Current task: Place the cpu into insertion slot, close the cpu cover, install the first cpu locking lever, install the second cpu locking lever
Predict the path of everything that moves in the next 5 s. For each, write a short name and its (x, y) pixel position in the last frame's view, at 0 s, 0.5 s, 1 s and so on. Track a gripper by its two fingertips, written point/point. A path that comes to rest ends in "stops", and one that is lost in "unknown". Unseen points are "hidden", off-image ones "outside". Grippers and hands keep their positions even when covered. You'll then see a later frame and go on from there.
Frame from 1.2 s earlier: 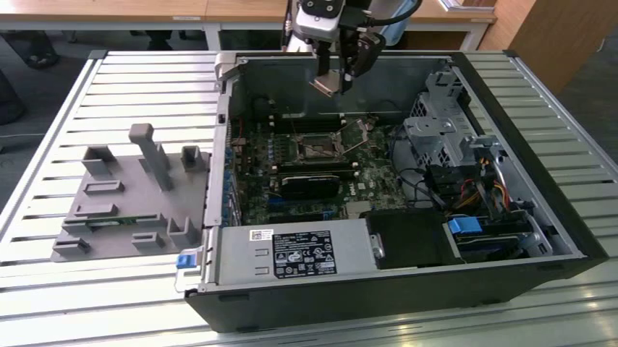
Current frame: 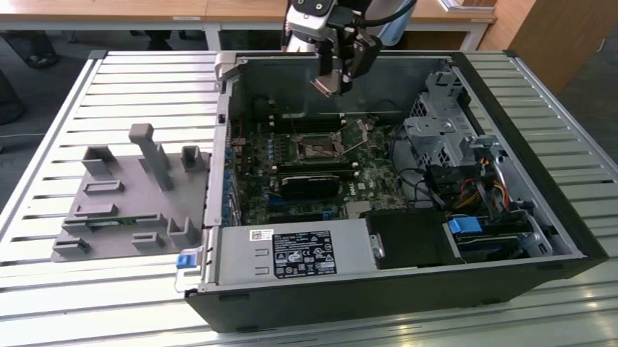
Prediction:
square metal CPU chip: (329, 83) (329, 83) (329, 84) (329, 84) (329, 85) (329, 86) (329, 87) (329, 89) (329, 91) (328, 93) (326, 96)
gripper: (343, 94)/(327, 77) (343, 94)/(328, 77) (343, 95)/(329, 78) (342, 96)/(329, 78) (342, 97)/(330, 79) (341, 98)/(332, 80) (340, 99)/(332, 81) (338, 101)/(331, 83) (336, 104)/(331, 86) (335, 106)/(331, 89) (334, 109)/(330, 92)

